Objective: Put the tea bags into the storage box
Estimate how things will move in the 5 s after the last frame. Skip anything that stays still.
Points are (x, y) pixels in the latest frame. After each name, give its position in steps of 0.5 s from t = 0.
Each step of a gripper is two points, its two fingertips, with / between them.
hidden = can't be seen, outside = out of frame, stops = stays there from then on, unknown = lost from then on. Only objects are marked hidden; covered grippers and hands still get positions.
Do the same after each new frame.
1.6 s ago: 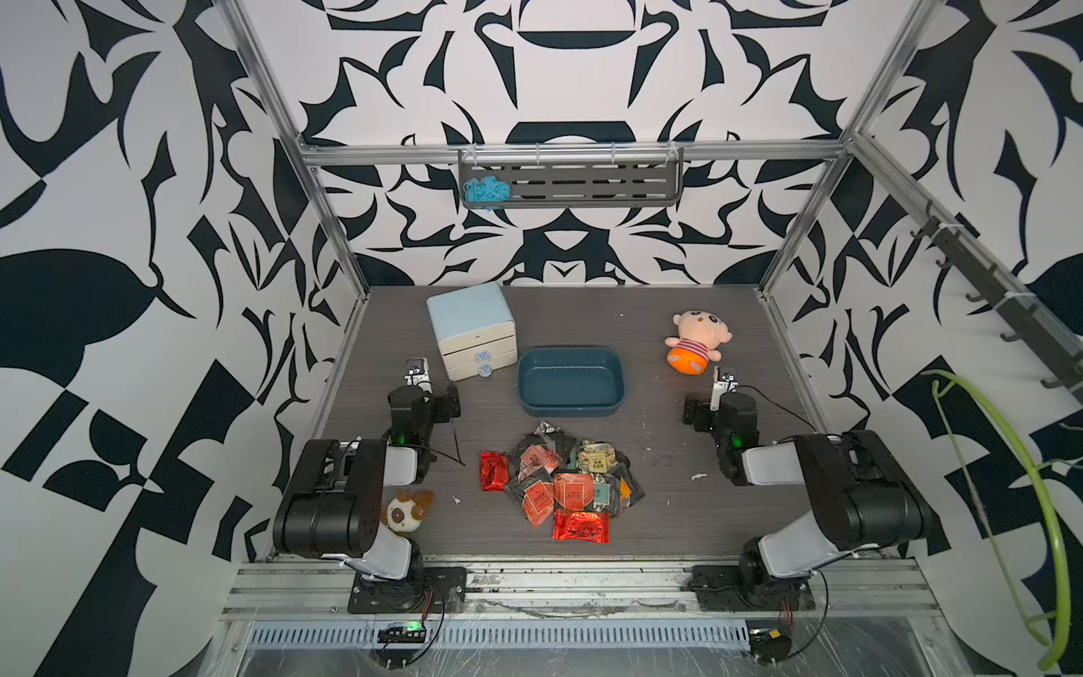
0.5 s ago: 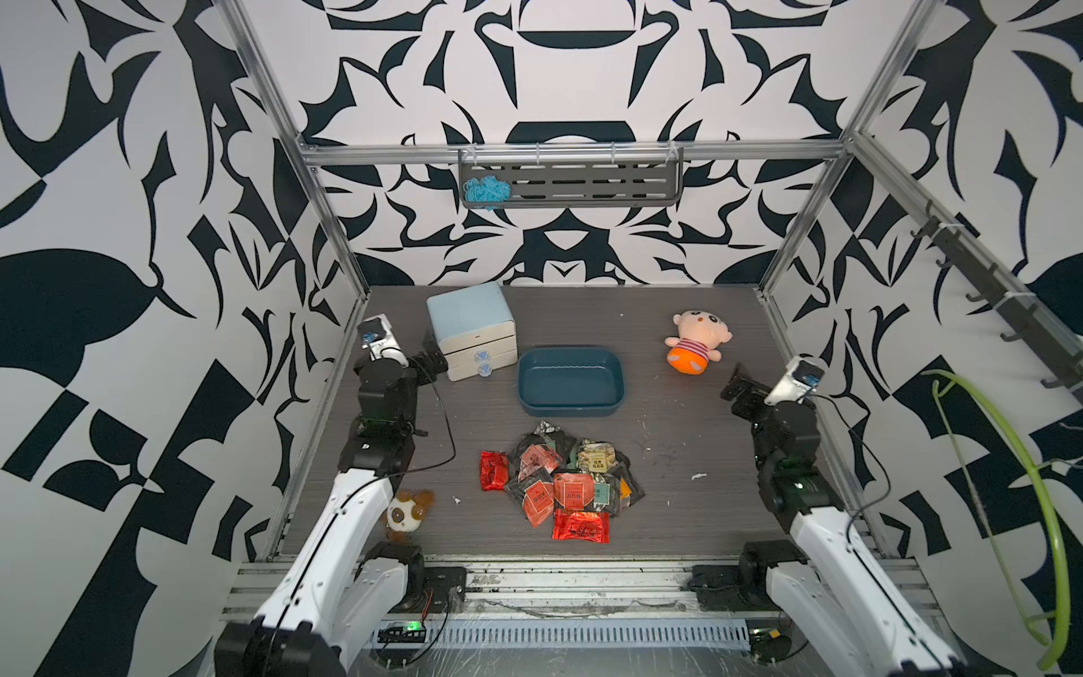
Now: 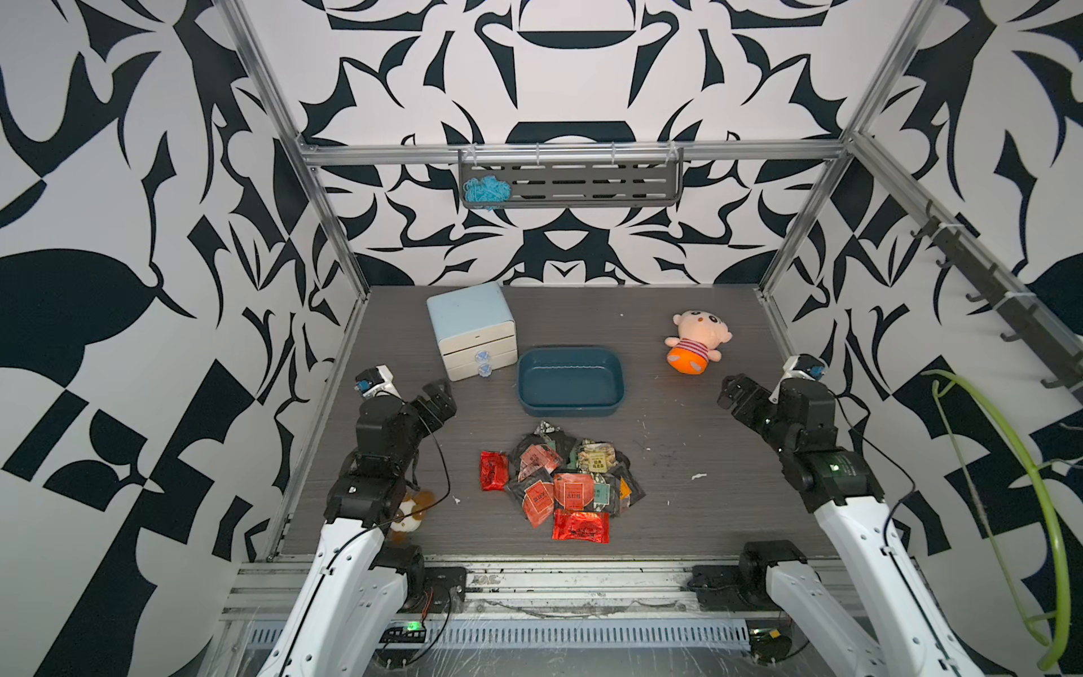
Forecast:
yellow-label tea bag: (594, 457) (594, 457) (594, 457) (594, 457) (596, 457) (598, 459) (599, 459) (615, 448) (631, 430) (604, 394) (565, 381)
robot's left gripper: (413, 404)/(448, 381) (521, 440)/(549, 434) (558, 445)/(578, 440) (574, 452)/(590, 447) (579, 458)/(592, 454) (579, 461)/(592, 456) (579, 460)/(592, 455) (574, 440)/(593, 435) (544, 423)/(566, 417) (493, 430)/(519, 417) (473, 445)/(500, 429)
robot's right gripper: (724, 377)/(760, 402) (630, 423)/(653, 431) (616, 445)/(630, 451) (607, 446)/(618, 452) (605, 449)/(615, 454) (602, 452)/(611, 456) (605, 451)/(605, 451) (617, 435)/(617, 435) (637, 427)/(637, 427) (617, 373)/(617, 373) (564, 364)/(564, 364)

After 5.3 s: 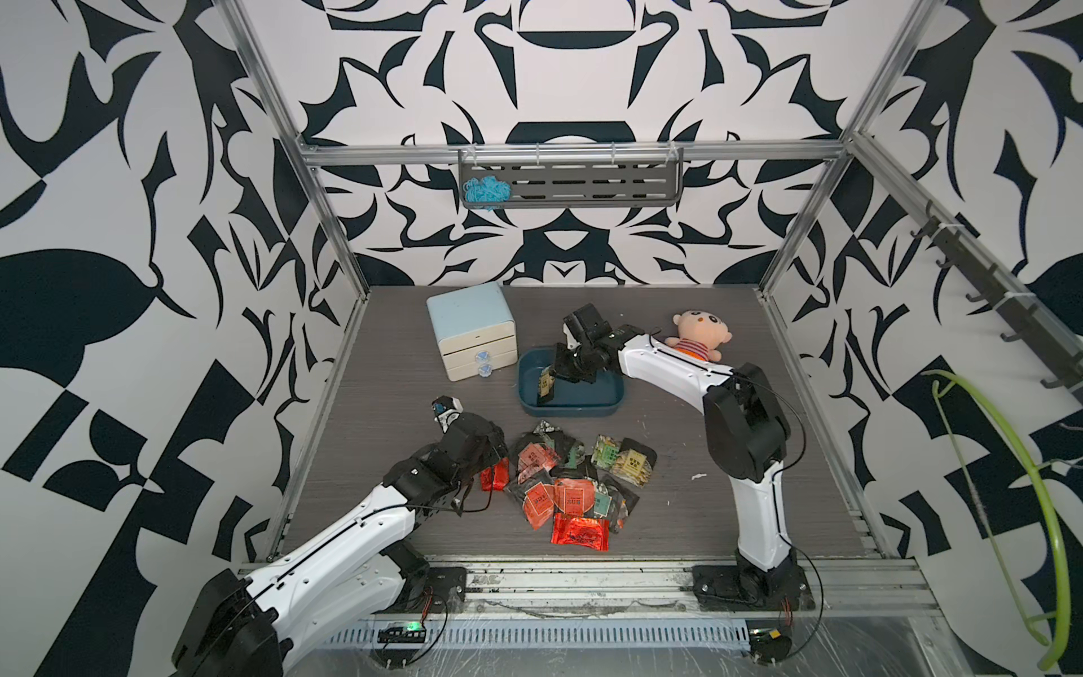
yellow-label tea bag: (633, 462) (633, 462) (633, 462) (633, 462) (633, 462) (633, 462) (634, 462) (635, 465) (637, 467) (644, 468) (654, 452)
robot's left gripper: (473, 447)/(501, 431) (468, 447)/(498, 432) (491, 419)/(517, 410) (588, 431)/(612, 431) (612, 451)/(621, 452) (616, 459)/(623, 459) (620, 462)/(626, 462) (619, 463)/(625, 463) (619, 462)/(625, 462) (617, 433)/(623, 433) (619, 421)/(627, 421)
robot's right gripper: (548, 368)/(548, 368) (543, 370)/(553, 373) (589, 346)/(610, 349) (658, 426)/(682, 437) (651, 459)/(671, 472) (645, 456)/(660, 468) (643, 460)/(658, 471) (636, 455)/(650, 467) (638, 458)/(641, 461) (653, 464)/(653, 464) (668, 445)/(668, 445)

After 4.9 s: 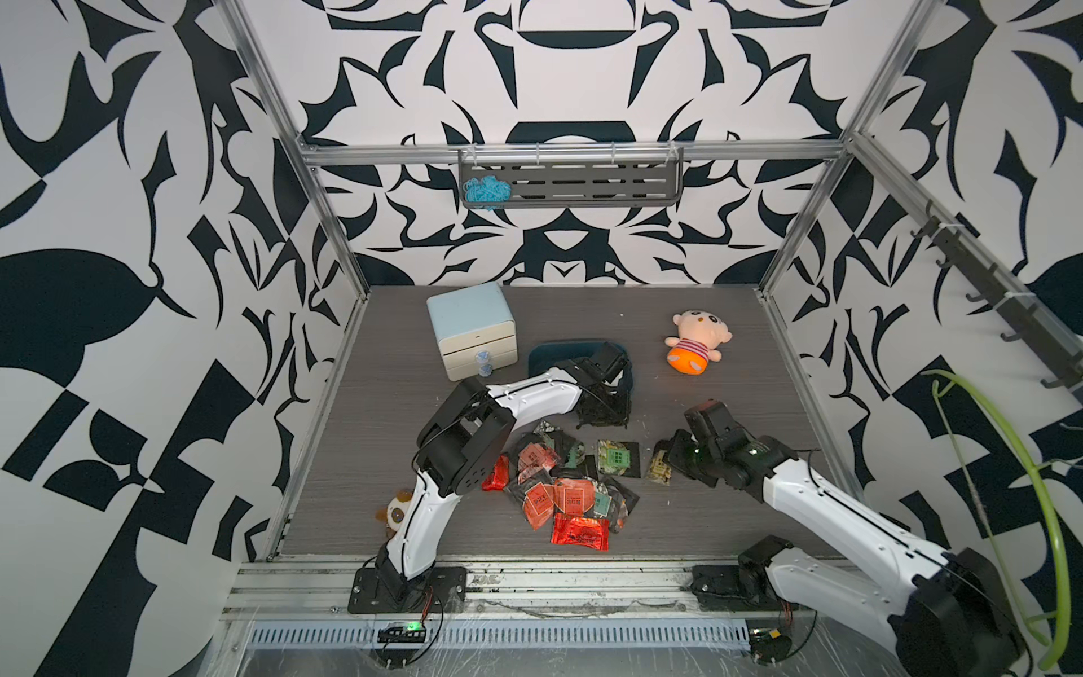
yellow-label tea bag: (662, 464) (625, 406) (585, 375) (559, 382) stops
robot's left gripper: (622, 421)/(628, 421) (569, 397)/(591, 397) (485, 429)/(515, 419) (480, 431)/(511, 419) (472, 432)/(503, 420) (527, 403)/(547, 400) (599, 440)/(617, 442) (606, 452)/(615, 452) stops
robot's right gripper: (665, 455)/(665, 455) (656, 386)/(656, 386) (570, 351)/(570, 351) (556, 365)/(556, 365) (566, 359)/(585, 360) (664, 375)/(691, 380) (644, 454)/(667, 465) (632, 456)/(651, 468) (629, 458)/(645, 469) (623, 453)/(636, 461) (626, 456)/(627, 457)

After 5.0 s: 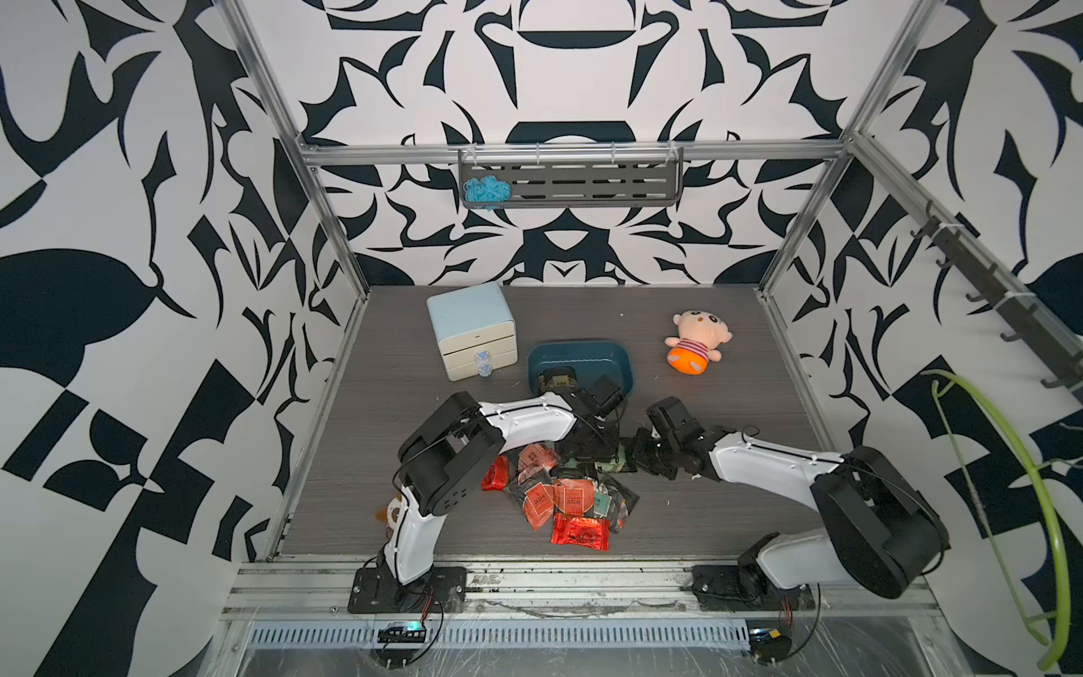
green-label tea bag: (618, 455) (630, 445) (657, 423) (614, 407) (571, 392) (548, 384) stops
robot's left gripper: (601, 459)/(610, 459) (603, 437)/(616, 438) (563, 408)/(576, 407) (514, 408)/(526, 403) (495, 415)/(507, 411) (497, 416)/(510, 411) (495, 414)/(513, 406) (522, 441)/(545, 433) (544, 479)/(560, 473) (554, 491)/(566, 487) (555, 494)/(567, 490)
robot's right gripper: (626, 456)/(627, 457) (642, 447)/(642, 447) (658, 418)/(658, 418) (618, 358)/(618, 358) (548, 353)/(548, 353) (557, 367)/(560, 368) (604, 350)/(642, 350) (613, 433)/(651, 440) (594, 483)/(613, 486) (586, 490)/(600, 493) (585, 492)/(594, 494)

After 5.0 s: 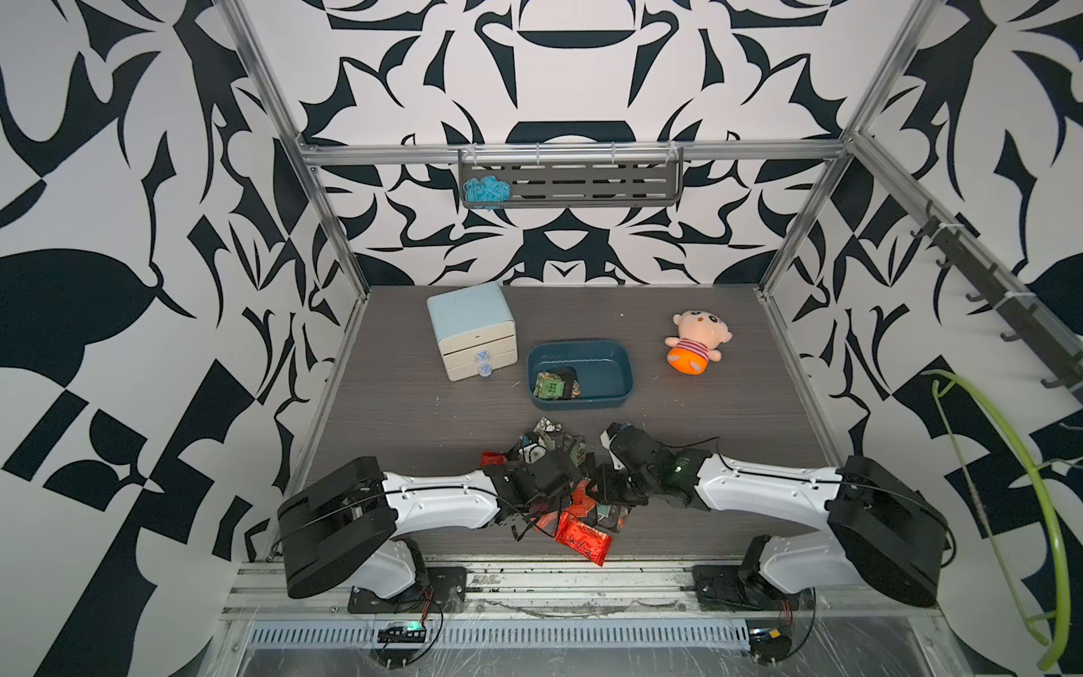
red-label tea bag: (580, 499) (584, 498) (594, 474) (588, 427) (582, 381) (563, 384) stops
robot's left gripper: (555, 494)/(567, 490) (560, 492)/(572, 488) (559, 467)/(572, 463) (512, 451)/(530, 445) (474, 449)/(493, 437) (466, 454)/(485, 440) (472, 458)/(492, 445) (480, 450)/(500, 438) (524, 449)/(540, 443) (568, 474)/(579, 472) (584, 494)/(593, 493)
robot's right gripper: (585, 492)/(594, 494) (589, 494)/(590, 495) (602, 469)/(602, 469) (651, 392)/(651, 392) (587, 370)/(587, 370) (566, 373)/(566, 373) (559, 368)/(559, 368) (570, 367)/(588, 368) (619, 398)/(639, 399) (630, 480)/(646, 484) (623, 491)/(635, 494)

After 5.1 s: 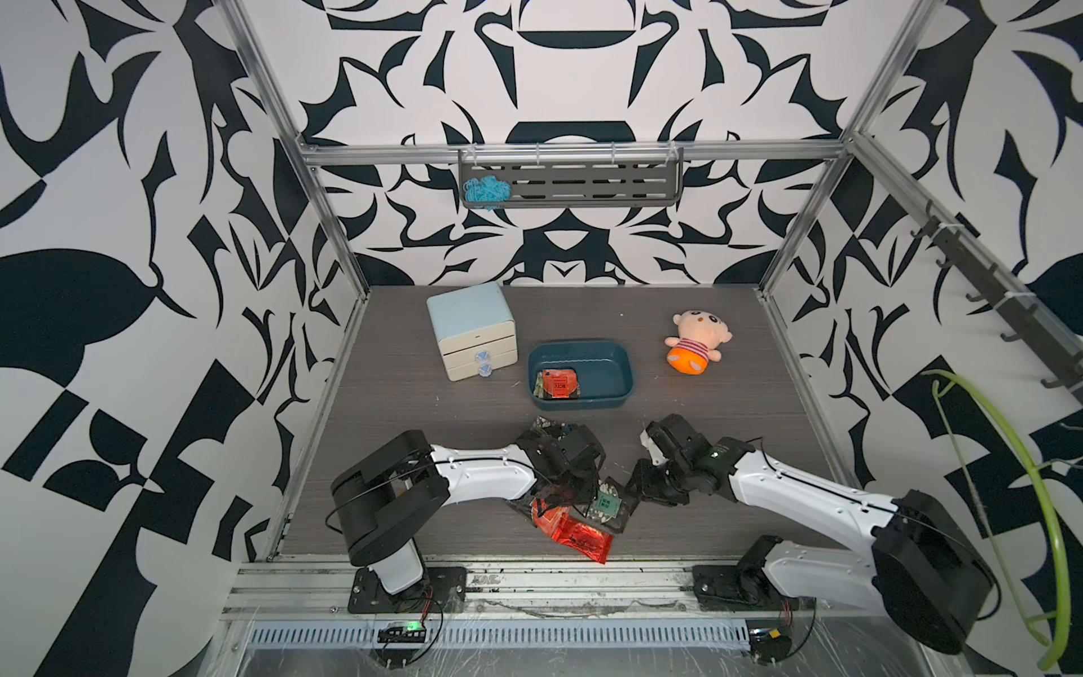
teal-label tea bag: (607, 504) (611, 506) (611, 506) (609, 508) (611, 508) (614, 456) (600, 407) (557, 382) stops
robot's left gripper: (586, 495)/(595, 494) (591, 495)/(600, 494) (592, 495)/(600, 493) (591, 494)/(600, 493) (591, 493)/(600, 492) (580, 460)/(592, 458) (506, 436)/(528, 427) (470, 443)/(492, 429) (474, 443)/(497, 429) (508, 430)/(529, 421) (577, 444)/(597, 443)
robot's right gripper: (623, 492)/(635, 495) (624, 495)/(633, 497) (629, 503)/(637, 506) (622, 503)/(629, 505) (624, 505)/(624, 505) (633, 471)/(633, 471) (607, 375)/(607, 375) (561, 365)/(561, 365) (570, 365)/(575, 366) (591, 357)/(606, 359) (628, 425)/(650, 430)

